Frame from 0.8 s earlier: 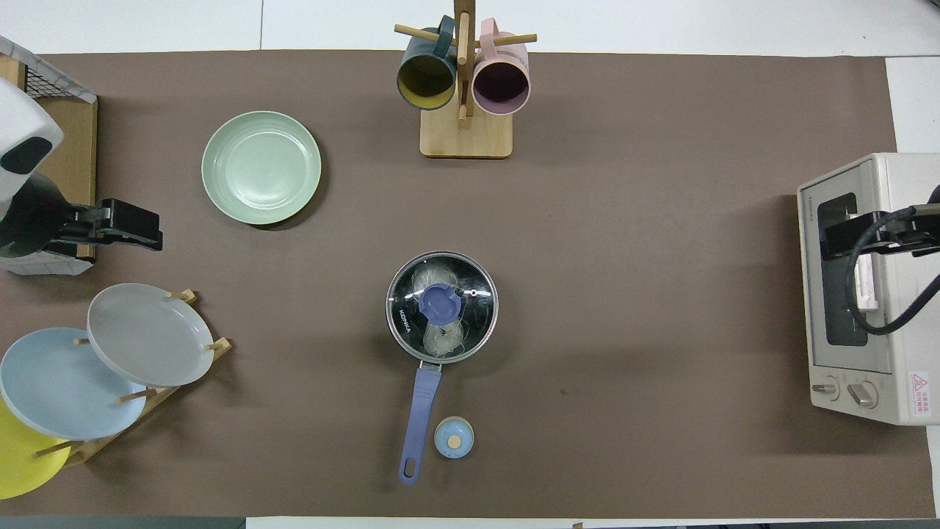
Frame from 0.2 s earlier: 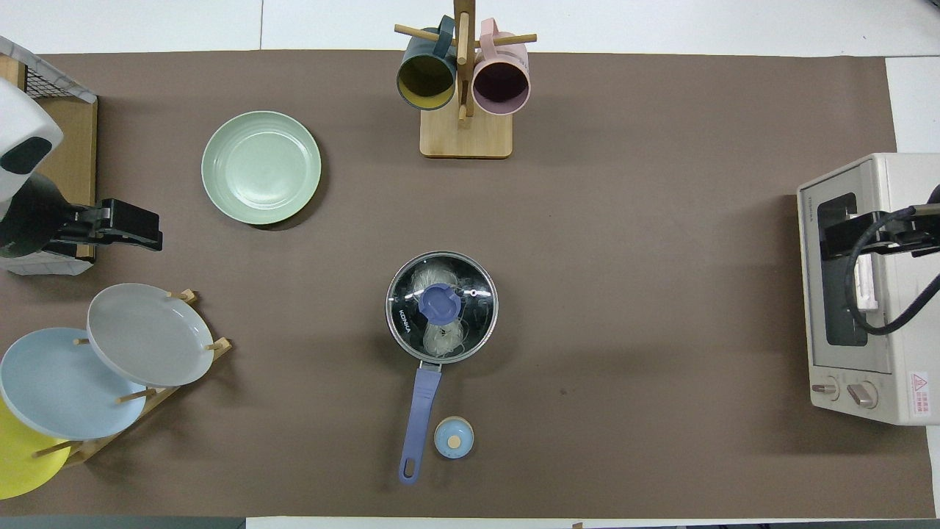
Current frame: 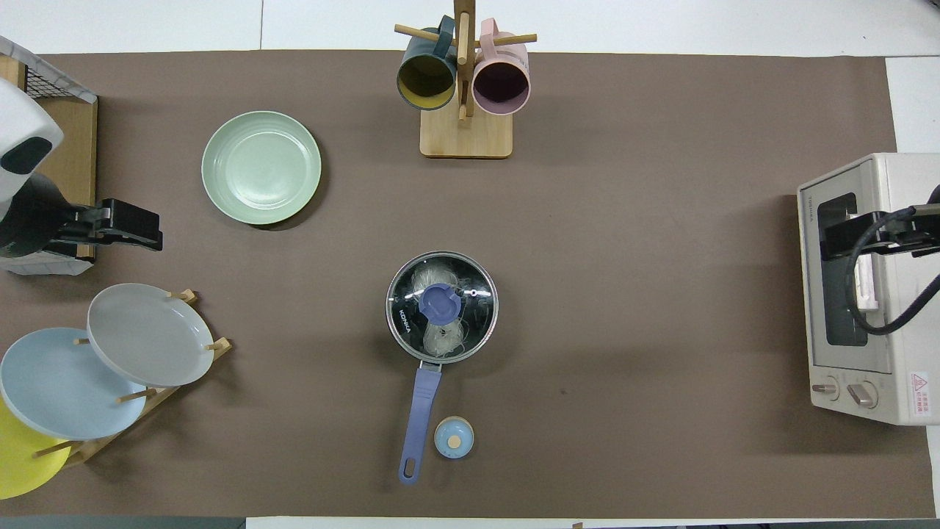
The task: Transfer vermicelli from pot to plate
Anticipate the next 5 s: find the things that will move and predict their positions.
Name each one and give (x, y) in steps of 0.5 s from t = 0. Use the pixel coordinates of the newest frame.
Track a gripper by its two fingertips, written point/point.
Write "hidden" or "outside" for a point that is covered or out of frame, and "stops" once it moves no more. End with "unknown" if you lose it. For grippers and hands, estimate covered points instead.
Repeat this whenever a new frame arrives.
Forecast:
glass lid with blue knob: (442, 306) (442, 306) (442, 306) hidden hidden hidden (442, 306) hidden hidden hidden (579, 221)
robot's left gripper: (152, 239)/(70, 246) (152, 239)/(70, 246) (152, 239)/(70, 246) (152, 239)/(70, 246) (152, 239)/(70, 246) (152, 239)/(70, 246) (152, 239)/(70, 246) (152, 239)/(70, 246) (152, 239)/(70, 246) (159, 240)/(77, 245) (310, 257)/(236, 260)
robot's right gripper: (911, 249)/(826, 253) (864, 248)/(784, 255) (722, 253)/(640, 256) (519, 259)/(449, 255) (460, 287)/(401, 286) (471, 305)/(413, 302) (465, 316)/(408, 314) (463, 313)/(415, 312) (462, 306)/(430, 304) (489, 279)/(456, 280) (613, 217)/(581, 224)

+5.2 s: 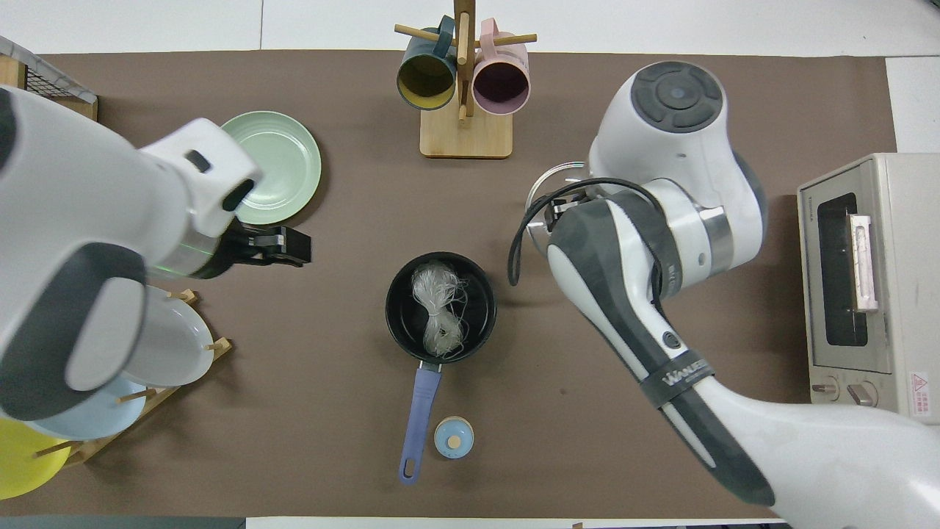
glass lid with blue knob: (585, 220) (647, 222) (646, 230) stops
white vermicelli bundle: (439, 309) (439, 309) (439, 309) (441, 310) (413, 288) (320, 222) (243, 166) (249, 156) (253, 154) stops
robot's left gripper: (389, 281)/(322, 284) (457, 293)/(402, 299) (465, 303)/(413, 309) (448, 306)/(432, 308) (429, 291)/(416, 292) (303, 209)/(287, 212) (231, 149)/(217, 151) (248, 143)/(236, 144) (258, 150)/(235, 150) (228, 151)/(167, 150) (162, 206)/(84, 204)
robot's right gripper: (654, 212)/(623, 219) (672, 225)/(643, 235) (686, 221)/(638, 237) (724, 213)/(665, 230) (842, 248)/(763, 258) (895, 248)/(811, 253) (906, 247)/(822, 250) (917, 248)/(832, 250) stops

